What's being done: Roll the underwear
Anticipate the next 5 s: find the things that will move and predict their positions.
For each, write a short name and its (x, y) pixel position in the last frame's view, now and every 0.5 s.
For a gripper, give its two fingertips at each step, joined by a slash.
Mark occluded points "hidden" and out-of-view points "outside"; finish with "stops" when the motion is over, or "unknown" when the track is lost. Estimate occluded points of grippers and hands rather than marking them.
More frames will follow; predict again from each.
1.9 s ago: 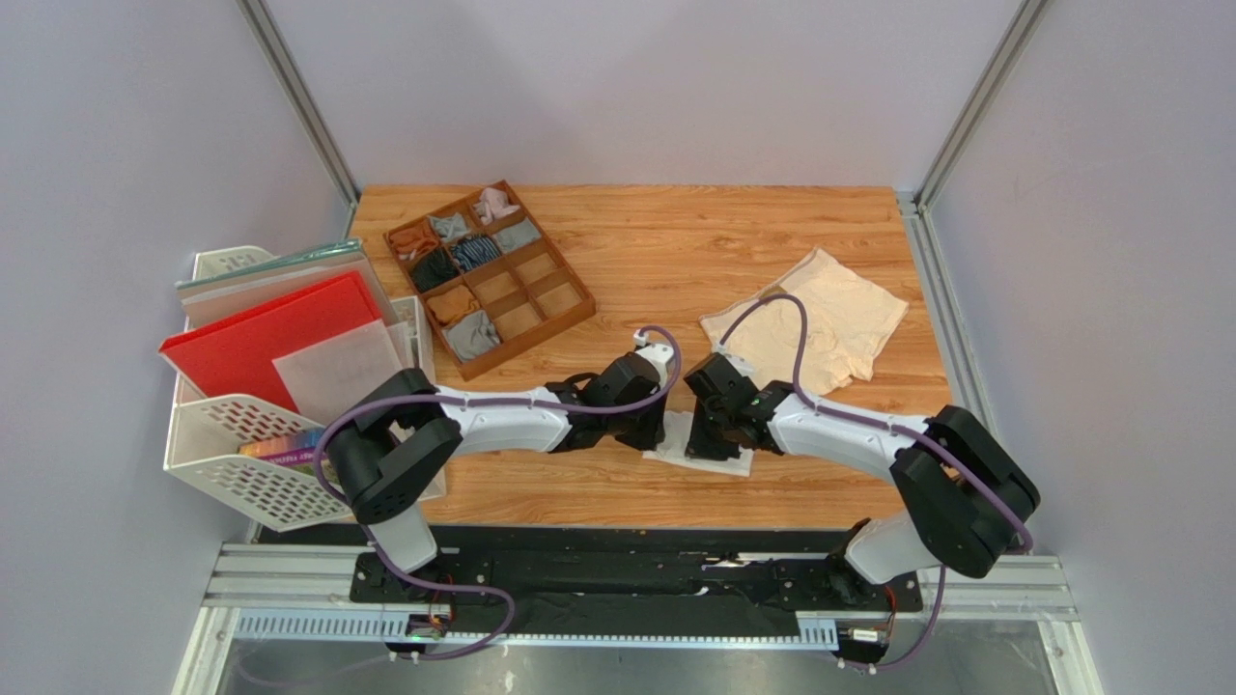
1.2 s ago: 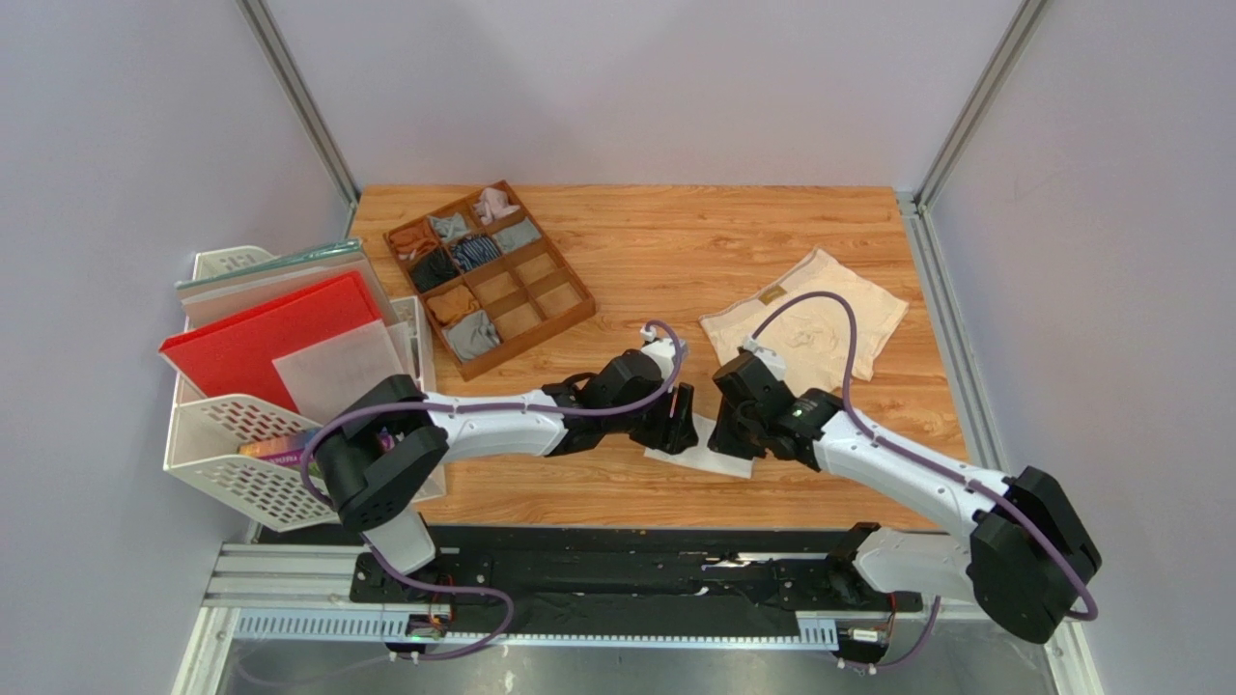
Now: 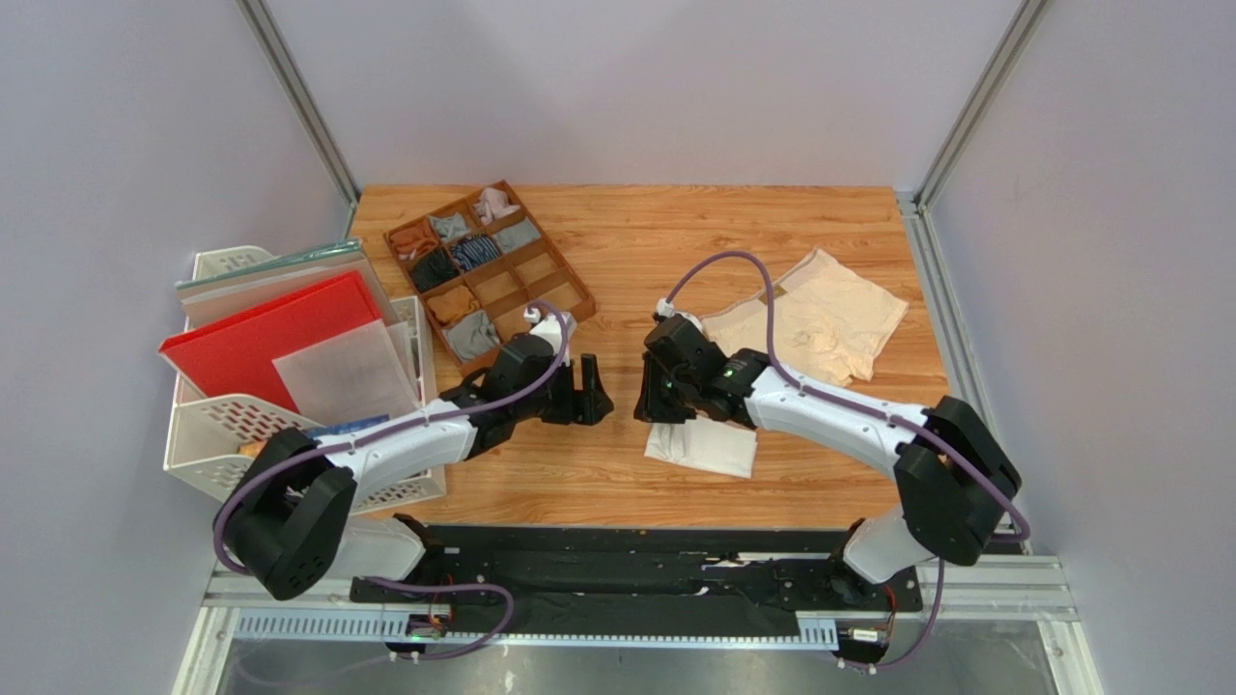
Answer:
white underwear: (699, 444) (699, 444) (705, 446) (707, 444) (709, 442) (688, 441) (666, 436) (654, 434) (652, 432) stops
robot's left gripper: (575, 402)/(611, 406) (581, 409)/(615, 412) (594, 415)/(624, 418) (642, 435)/(661, 439) (665, 439)/(665, 439) (646, 431)/(646, 431) (620, 425)/(620, 425) (613, 421)/(613, 421) stops
robot's right gripper: (638, 415)/(641, 415) (653, 418)/(656, 418) (679, 428)/(682, 429) (683, 427)/(686, 427) (682, 427)/(685, 428) (692, 419)/(698, 420) (694, 449)/(699, 450) (673, 439)/(677, 440) (640, 427)/(644, 427) (624, 423)/(627, 423) (627, 417)/(631, 417)

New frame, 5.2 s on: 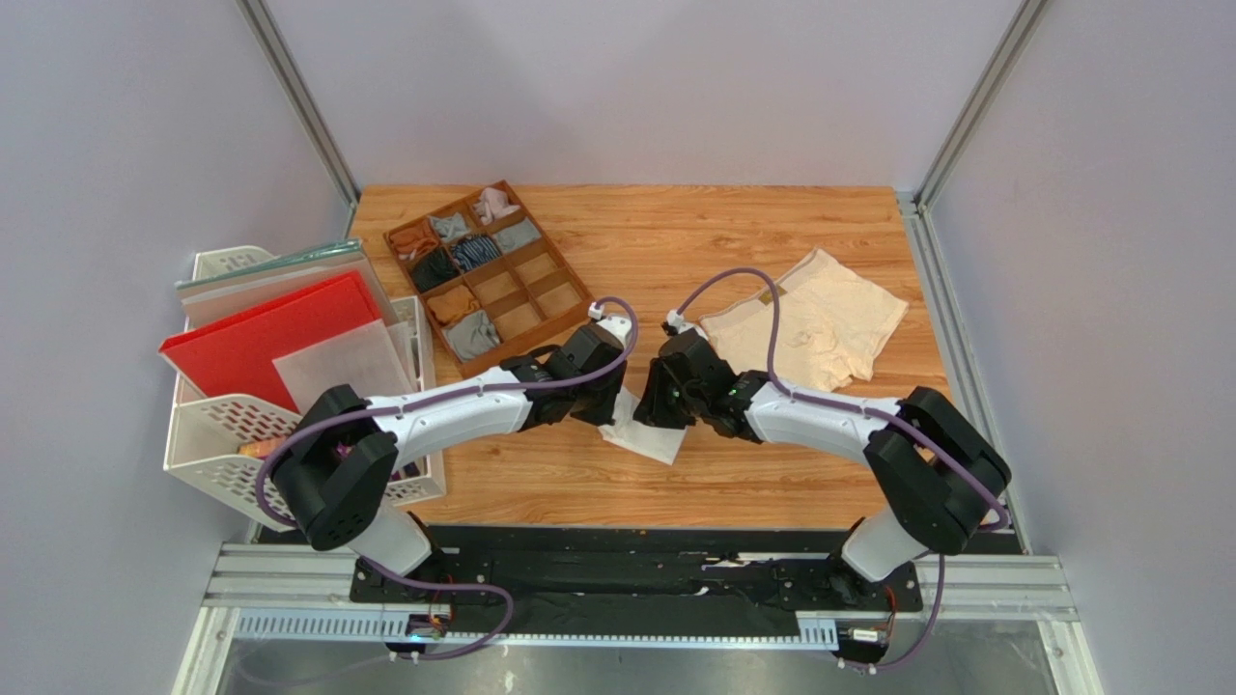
robot's left gripper: (612, 411)/(612, 411) (617, 410)/(617, 410) (620, 413)/(620, 413) (623, 411)/(623, 411) (629, 420)/(629, 420) (637, 427)/(637, 427) (640, 426)/(660, 433) (654, 416)/(677, 425) (569, 394)/(595, 396) (573, 412)/(598, 413) (592, 418)/(613, 418)
robot's right gripper: (635, 417)/(639, 417) (649, 431)/(653, 431) (639, 423)/(643, 423) (622, 413)/(625, 413) (626, 419)/(632, 419) (649, 413)/(658, 414) (672, 421)/(681, 422) (680, 409)/(690, 410) (633, 403)/(641, 403) (620, 414)/(627, 414) (640, 422)/(647, 422)

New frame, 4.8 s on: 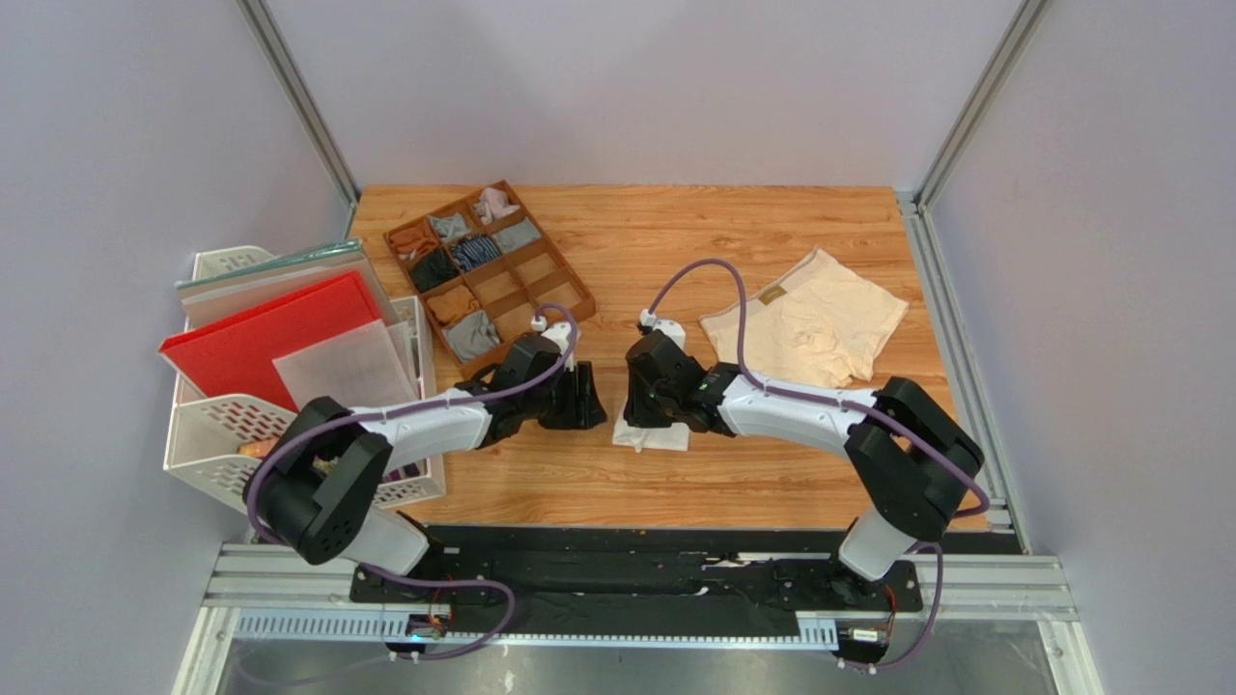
white underwear: (651, 423) (653, 423) (653, 418) (653, 413) (649, 406) (646, 407) (642, 409) (639, 409) (638, 420) (653, 440) (654, 450)
robot's left gripper: (582, 417)/(605, 417) (604, 417)/(623, 417) (629, 426)/(642, 426) (635, 427)/(635, 427) (624, 416)/(624, 416) (621, 417)/(621, 417) (620, 418)/(620, 418) (619, 419)/(619, 419) (619, 419)/(619, 419) (632, 443)/(632, 443) (634, 459)/(634, 459)
robot's right gripper: (628, 414)/(635, 414) (648, 425)/(655, 425) (646, 421)/(653, 421) (650, 410)/(658, 411) (680, 427)/(688, 427) (676, 425)/(691, 427) (670, 421)/(688, 424) (664, 424)/(674, 426) (641, 444)/(652, 446) (676, 426)/(708, 426) (653, 436)/(678, 426)

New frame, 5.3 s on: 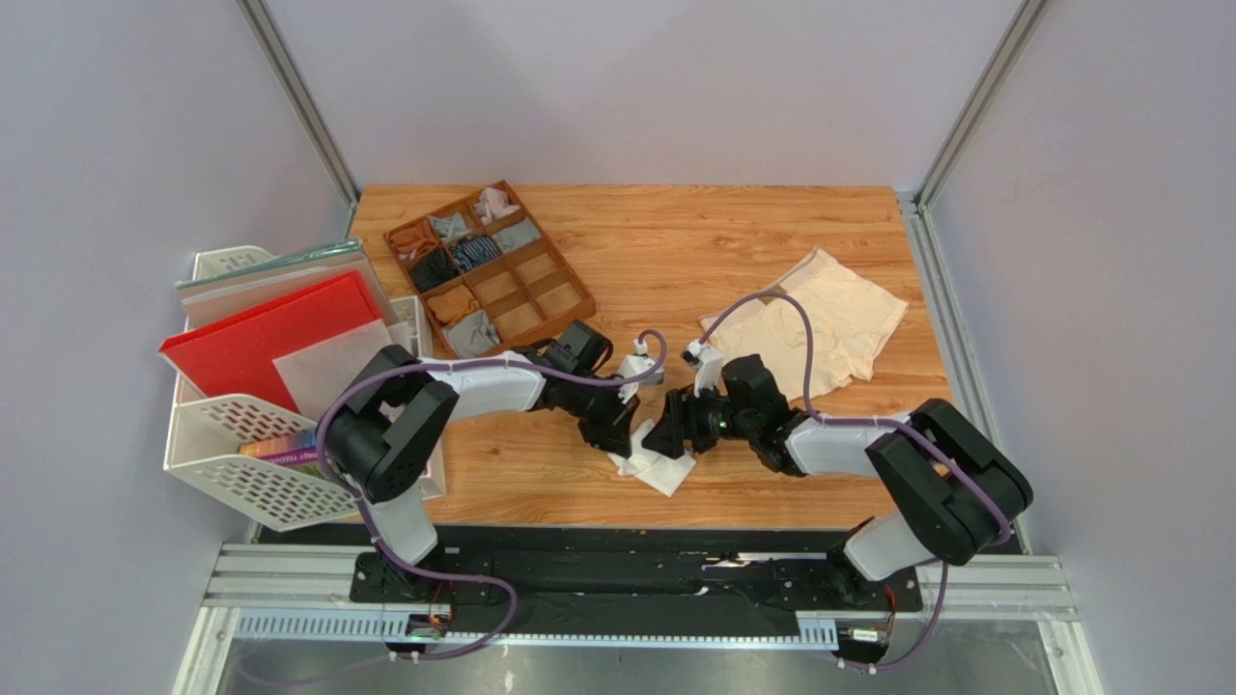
white underwear: (655, 456) (655, 454) (660, 451) (667, 450) (671, 450) (673, 450) (680, 448) (684, 447) (682, 449) (680, 450) (672, 451)
robot's left gripper: (630, 456)/(630, 456) (629, 452)/(629, 452) (613, 402)/(630, 412) (618, 425)/(635, 426) (636, 439)/(645, 438) (650, 445)/(650, 445) (658, 435)/(658, 435) (663, 435)/(663, 435) (660, 438)/(660, 438) stops
robot's right gripper: (643, 442)/(664, 431) (644, 439)/(649, 436) (667, 430)/(667, 430) (675, 433)/(675, 433) (680, 436)/(681, 436) (682, 436)/(682, 436) (683, 422)/(718, 420) (681, 421)/(711, 413) (672, 427)/(698, 417) (669, 429)/(692, 421) (675, 438)/(692, 434)

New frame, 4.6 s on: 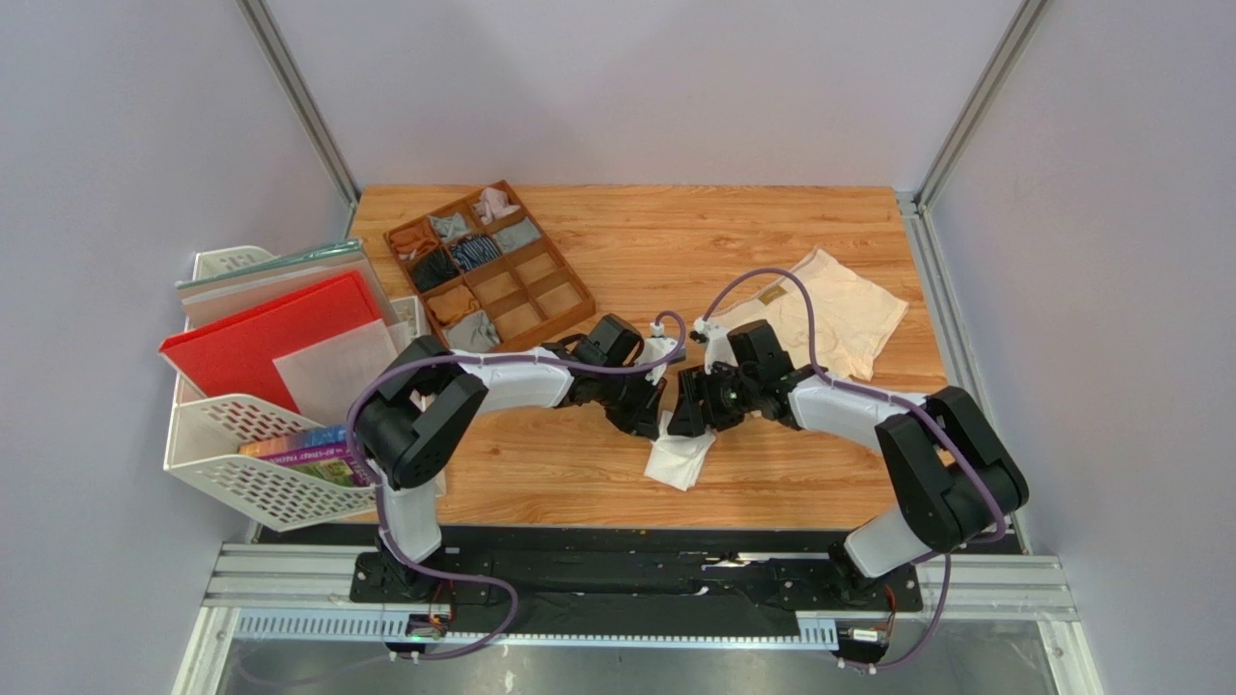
white underwear: (680, 450) (669, 452) (663, 452) (687, 412) (691, 406) hidden hidden hidden (672, 409) stops
robot's left gripper: (655, 436)/(655, 436) (652, 434)/(652, 434) (624, 405)/(652, 421) (606, 418)/(634, 424) (617, 417)/(642, 420) (625, 414)/(645, 415) (635, 413)/(652, 413) (637, 412)/(651, 411) (642, 418)/(661, 417) (657, 415)/(671, 413) (668, 419)/(668, 419)
robot's right gripper: (669, 431)/(691, 423) (679, 441)/(692, 437) (686, 439)/(686, 439) (708, 400)/(708, 400) (713, 402)/(713, 402) (696, 399)/(696, 399) (687, 409)/(693, 405) (690, 414)/(692, 413) (688, 417)/(690, 417) stops

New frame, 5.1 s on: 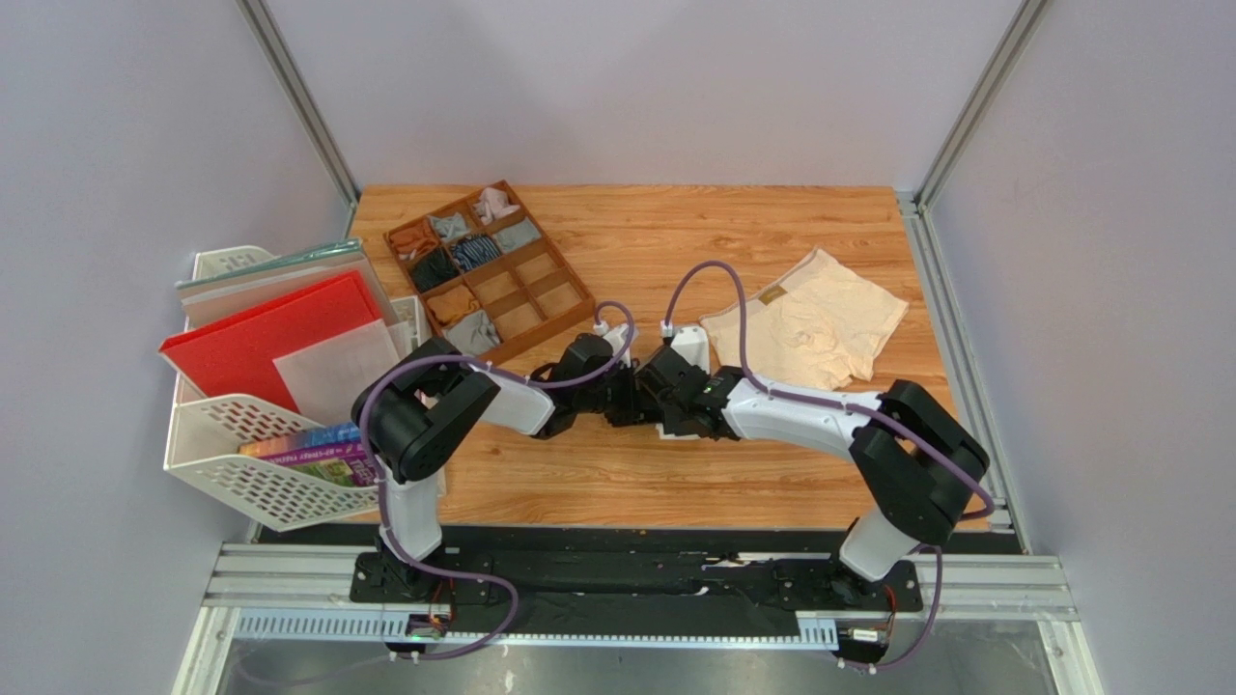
white underwear: (680, 409) (681, 410) (682, 411) (680, 409) (676, 407) (664, 407) (661, 407) (662, 407) (662, 407) (655, 407) (575, 316)
robot's left gripper: (668, 419)/(668, 419) (670, 419)/(670, 419) (671, 418)/(671, 418) (671, 418)/(671, 418) (668, 417)/(673, 417) (642, 417)/(659, 416) (630, 415)/(652, 410) (643, 407)/(656, 401) (653, 407)/(654, 406) (650, 406)/(650, 406) (583, 321)/(583, 321)
robot's right gripper: (676, 419)/(692, 417) (703, 398)/(720, 399) (691, 412)/(707, 413) (678, 408)/(693, 409) (674, 406)/(684, 407) (662, 402)/(673, 403) (662, 403)/(672, 403) (661, 404)/(671, 404) (661, 404)/(671, 405) (663, 410)/(696, 411) (707, 380)/(742, 384)

